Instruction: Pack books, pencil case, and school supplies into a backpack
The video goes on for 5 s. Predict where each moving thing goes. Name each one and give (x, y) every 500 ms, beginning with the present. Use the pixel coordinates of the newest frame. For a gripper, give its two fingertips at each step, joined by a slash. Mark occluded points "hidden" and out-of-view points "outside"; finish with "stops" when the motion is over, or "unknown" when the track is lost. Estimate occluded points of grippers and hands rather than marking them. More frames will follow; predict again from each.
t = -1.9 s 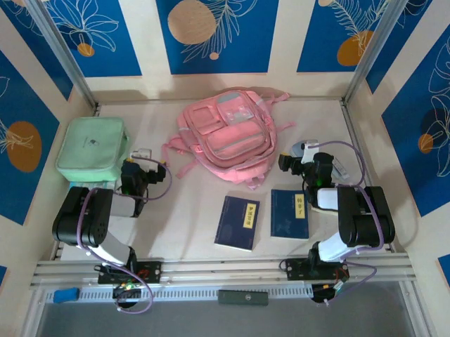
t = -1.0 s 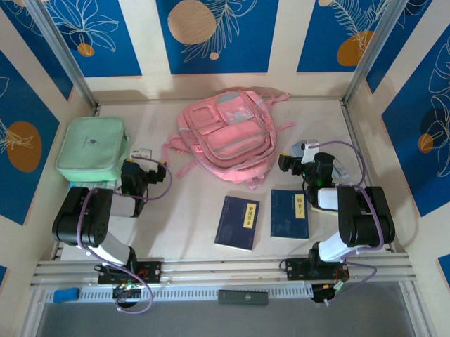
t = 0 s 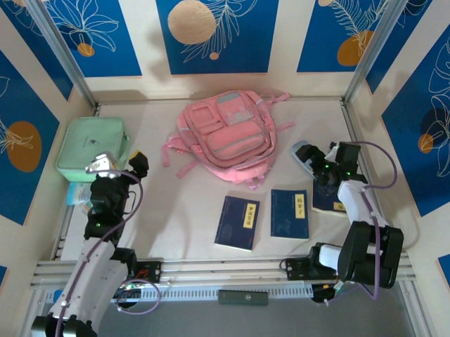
pink backpack: (228, 137) (228, 137) (225, 137) (212, 136) (205, 138) (198, 140) (198, 140) (196, 138) (212, 129) (214, 130) (210, 136)
left gripper: (101, 155)/(136, 151) (151, 159)/(180, 169) (184, 164)/(206, 173) (183, 157)/(203, 166) (188, 159)/(207, 170) (193, 161)/(211, 174) (196, 159)/(212, 171) (192, 156)/(204, 168) (187, 138)/(194, 145) (190, 151)/(208, 163) (218, 166)/(231, 182)
right gripper: (299, 152)/(319, 172) (267, 159)/(286, 179) (254, 152)/(265, 166) (235, 153)/(241, 161) (237, 144)/(249, 154) (238, 135)/(257, 147) (233, 131)/(248, 142) (236, 137)/(241, 142) (241, 140)/(243, 144) (238, 147)/(240, 150) (240, 148)/(242, 152)

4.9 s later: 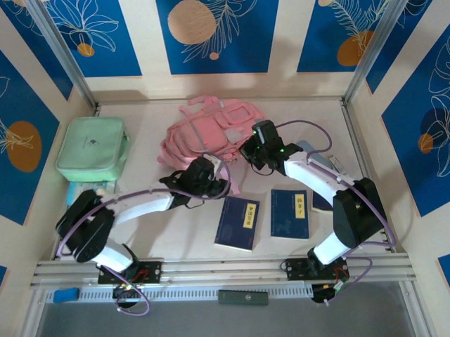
pink backpack: (210, 136) (210, 136) (210, 136) (211, 135) (212, 135) (213, 136) (215, 137) (219, 136) (222, 136) (221, 137) (210, 137)
left gripper: (216, 168)/(229, 185) (228, 159)/(237, 171) (232, 157)/(236, 161) (226, 161)/(229, 165) (219, 165)/(223, 169) (216, 168)/(220, 171) (215, 170)/(219, 174) (208, 172)/(211, 175) (200, 171)/(203, 174) (200, 171)/(204, 173) (189, 169)/(193, 172)
right gripper: (240, 148)/(242, 152) (240, 148)/(243, 152) (240, 148)/(243, 152) (241, 146)/(248, 154) (242, 143)/(253, 156) (239, 148)/(249, 162) (232, 159)/(239, 170) (235, 158)/(240, 166) (237, 153)/(247, 166) (220, 161)/(232, 179) (214, 163)/(219, 170)

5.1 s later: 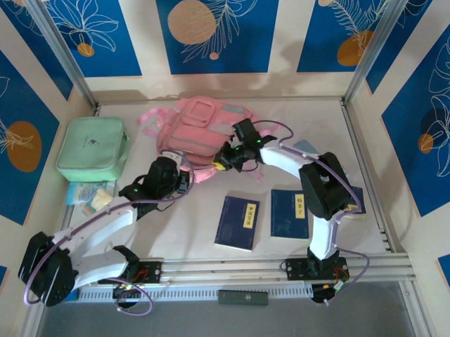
left gripper: (186, 169)/(190, 172) (188, 171)/(192, 174) (191, 169)/(194, 172) (186, 166)/(190, 171) (171, 158)/(177, 168) (188, 158)/(194, 167) (204, 157)/(210, 166) (214, 159)/(219, 165) (214, 162)/(216, 166) (212, 165)/(213, 168) (199, 164)/(201, 167)
right gripper: (213, 163)/(217, 168) (236, 140)/(250, 152) (214, 166)/(230, 182) (218, 162)/(226, 172) (239, 152)/(242, 157) (237, 152)/(240, 158) (235, 153)/(238, 158) stops

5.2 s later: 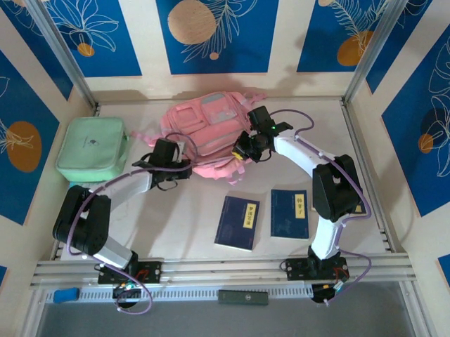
left gripper: (191, 163)/(193, 166) (178, 154)/(181, 157) (178, 154)/(184, 161) (194, 172)/(205, 188) (216, 200)/(225, 219) (222, 208)/(229, 226) stops
right gripper: (232, 152)/(236, 157) (227, 155)/(230, 159) (225, 157)/(235, 163) (234, 181)/(254, 189) (243, 212)/(263, 220) (238, 211)/(258, 219) (240, 214)/(259, 220) (241, 216)/(257, 221) (242, 218)/(255, 222) (243, 219)/(253, 222) (244, 219)/(251, 222)

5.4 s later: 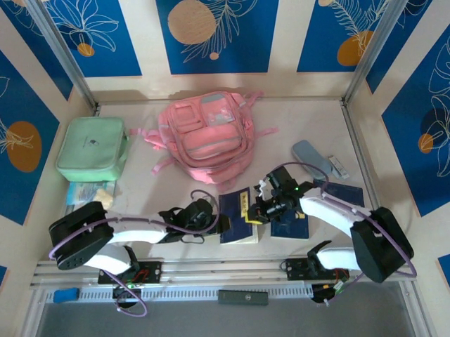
navy notebook with yellow label: (238, 217) (244, 212) (237, 210) (237, 212) (237, 216) (241, 216) (245, 197) (249, 179) (252, 172) (255, 164) (270, 162)
left gripper: (219, 209)/(229, 225) (213, 202)/(228, 215) (214, 201)/(228, 205) (224, 200)/(234, 201) (225, 207)/(229, 205) (226, 208)/(229, 206) (231, 189)/(233, 186) (234, 173)/(236, 170) (233, 167)/(236, 164) (232, 162)/(236, 158) (233, 157)/(229, 168)
right gripper: (245, 218)/(249, 222) (247, 207)/(248, 210) (242, 203)/(243, 206) (240, 204)/(242, 206) (243, 210)/(245, 213) (245, 214)/(258, 223) (251, 196)/(262, 210) (255, 182)/(265, 198) (258, 178)/(264, 188) (261, 174)/(264, 178) (273, 172)/(275, 175)

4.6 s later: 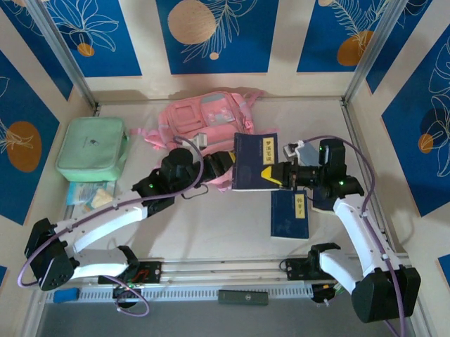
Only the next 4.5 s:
navy notebook with yellow label: (256, 162) (273, 162) (279, 162) (272, 165) (262, 168) (262, 170) (275, 168) (275, 168) (266, 170) (258, 172)
left gripper: (232, 161)/(236, 157) (233, 156)/(228, 171) (228, 156)/(223, 167) (221, 150)/(217, 158) (214, 143)/(211, 148) (217, 145)/(213, 151) (235, 160)/(229, 171) (234, 160)/(231, 165) (230, 154)/(226, 158) (225, 148)/(222, 152)
right gripper: (262, 173)/(264, 176) (276, 172)/(278, 175) (281, 170)/(283, 173) (275, 172)/(277, 175) (266, 176)/(268, 179) (266, 177)/(268, 180) (278, 176)/(280, 178) (278, 176)/(280, 178) (270, 177)/(272, 180) (262, 179)/(264, 182)

